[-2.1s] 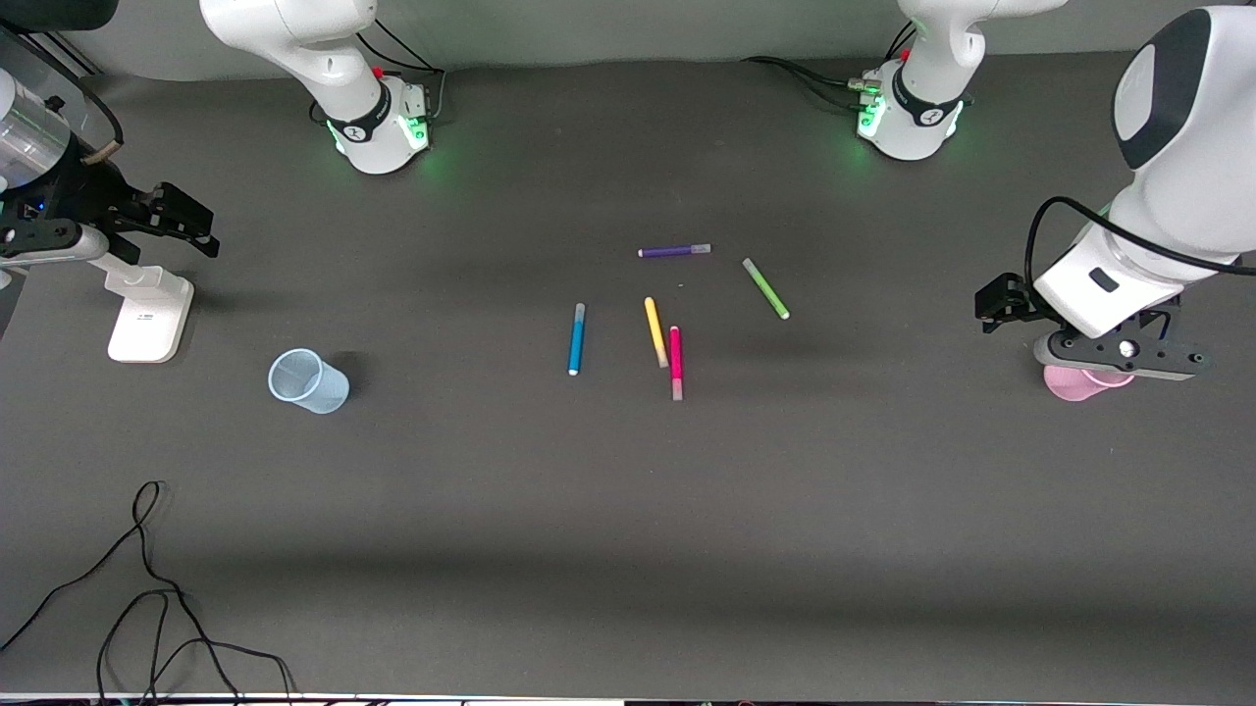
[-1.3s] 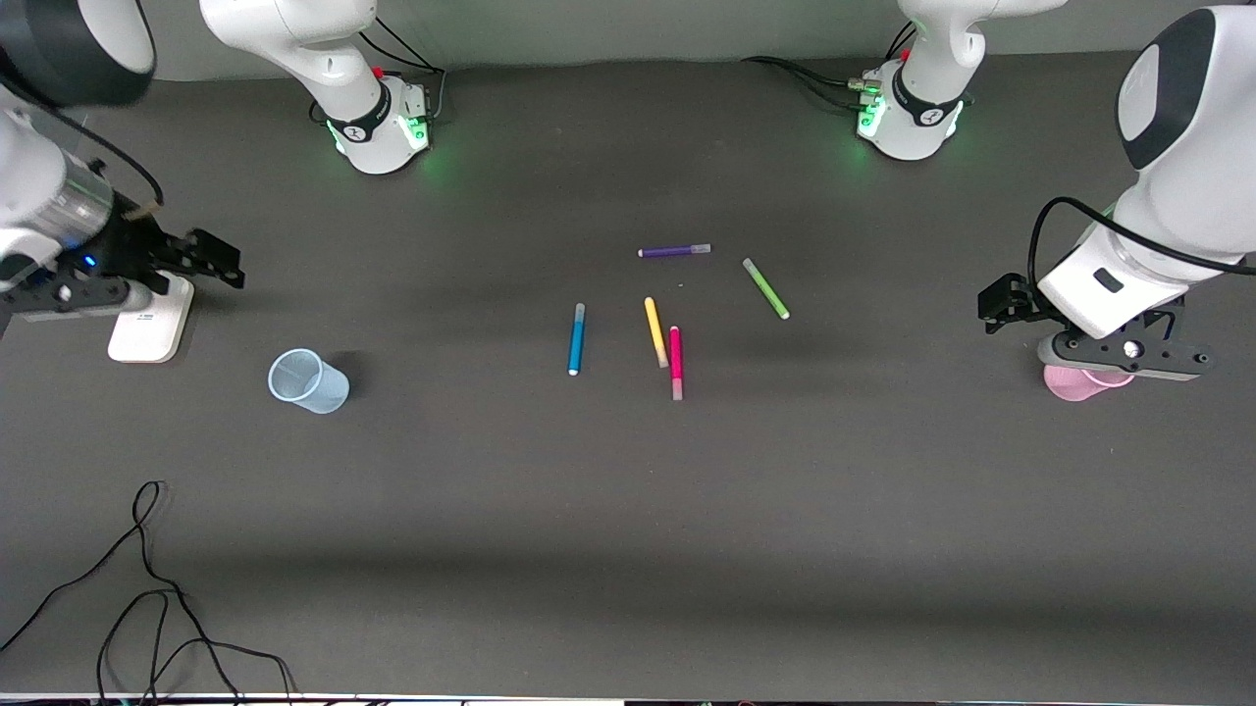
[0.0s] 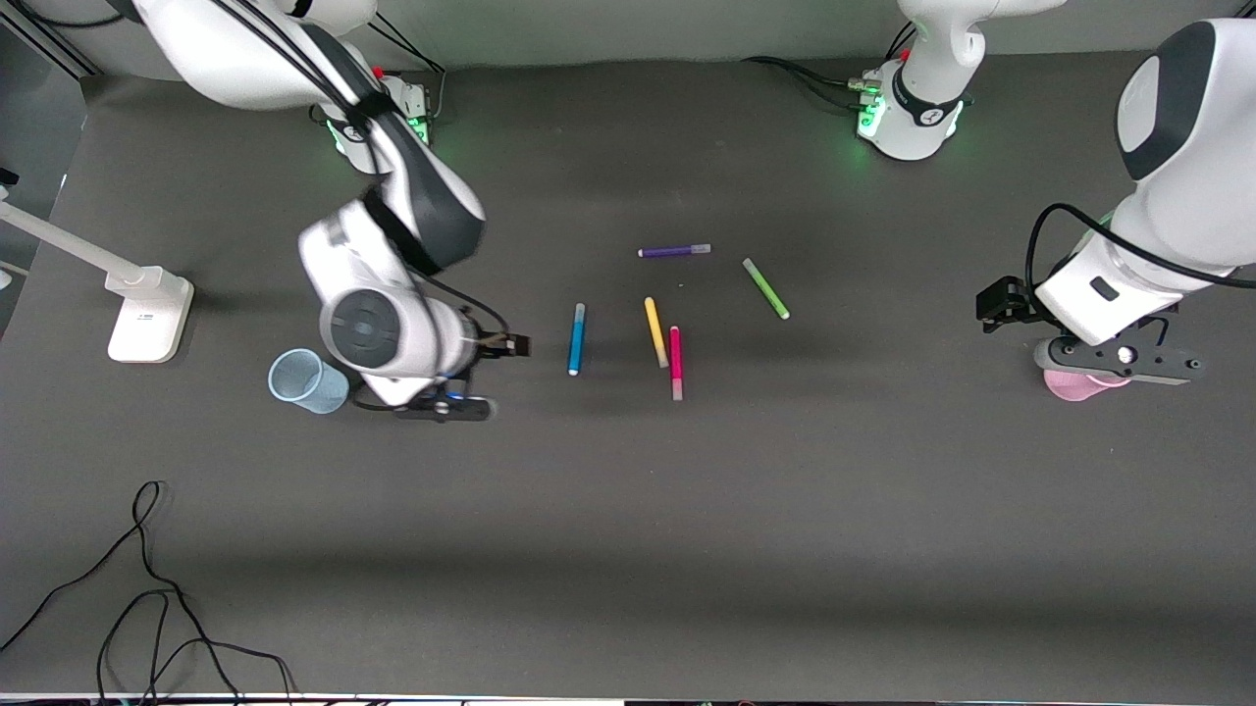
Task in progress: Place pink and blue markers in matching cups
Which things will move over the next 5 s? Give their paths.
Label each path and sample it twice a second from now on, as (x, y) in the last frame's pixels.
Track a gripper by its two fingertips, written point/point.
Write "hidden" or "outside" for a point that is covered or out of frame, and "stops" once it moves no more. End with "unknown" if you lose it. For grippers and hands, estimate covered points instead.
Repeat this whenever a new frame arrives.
blue marker: (577, 339) (577, 339) (577, 339) (577, 339) (576, 340) (551, 352) (517, 365) (342, 391) (275, 404) (279, 398) (287, 394)
robot's left gripper: (994, 326)/(1079, 333) (958, 337)/(1036, 346) (871, 371)/(937, 378) (797, 379)/(857, 384) (743, 375)/(797, 377) (711, 365)/(756, 368) (689, 350)/(732, 354) (678, 341)/(722, 346) (676, 344)/(719, 348) (679, 349)/(722, 353) (688, 354)/(712, 356)
robot's right gripper: (456, 347)/(514, 348) (527, 359)/(579, 365) (550, 356)/(591, 361) (565, 359)/(579, 361) (565, 363)/(582, 365) (568, 365)/(577, 367) (499, 396)/(509, 398) (325, 424)/(337, 424) (267, 424)/(279, 424) (271, 415)/(282, 414) (269, 409)/(299, 407)

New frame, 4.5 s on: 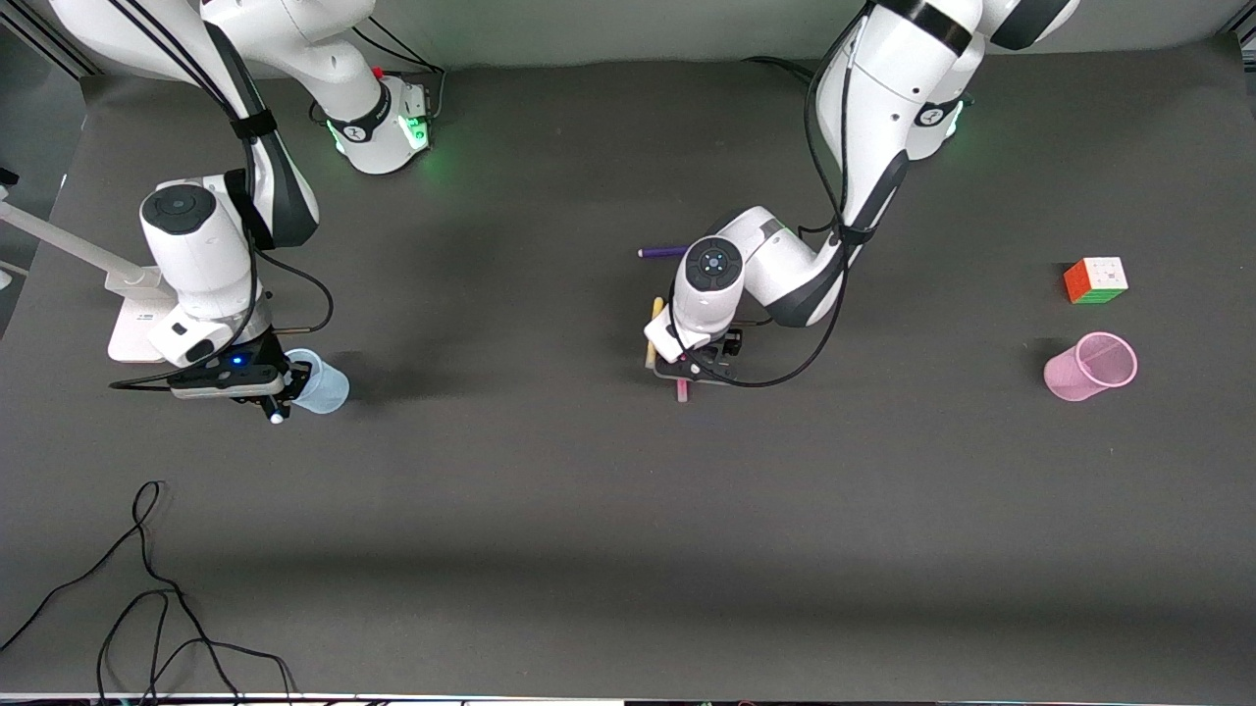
pink marker: (683, 365) (696, 374) (709, 383) (796, 384) (925, 372) (998, 367) (1065, 363) (1126, 359) (1116, 366) (1103, 369) (1091, 371)
robot's left gripper: (679, 349)/(722, 353) (690, 355)/(711, 357) (706, 367)/(717, 367) (793, 362)/(805, 363) (928, 339)/(942, 342) (1056, 335)/(1070, 342) (1124, 333)/(1134, 343) (1125, 355)/(1132, 365) (1121, 367)/(1128, 377) (1116, 356)/(1142, 394) (1124, 350)/(1161, 402)
robot's right gripper: (272, 414)/(283, 414) (268, 408)/(300, 406) (249, 405)/(310, 401) (231, 403)/(294, 401) (228, 393)/(291, 395) (192, 363)/(260, 363) (137, 325)/(210, 319) (127, 304)/(201, 296) (115, 297)/(191, 289) (125, 297)/(199, 290) (126, 296)/(198, 289)

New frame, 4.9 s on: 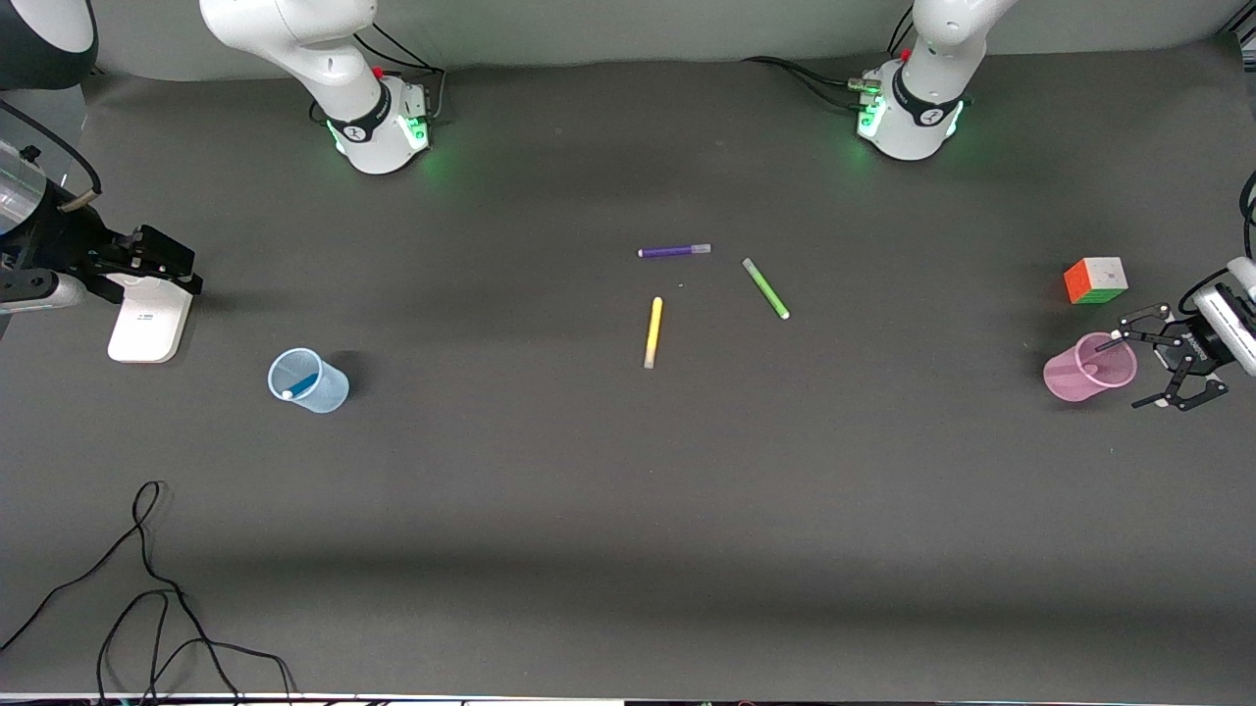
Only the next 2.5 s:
robot's left gripper: (1122, 349)/(1158, 401) (1163, 362)/(1209, 419) (1169, 334)/(1236, 391) (1120, 302)/(1209, 341) (994, 314)/(1081, 324) (1009, 306)/(1096, 310)

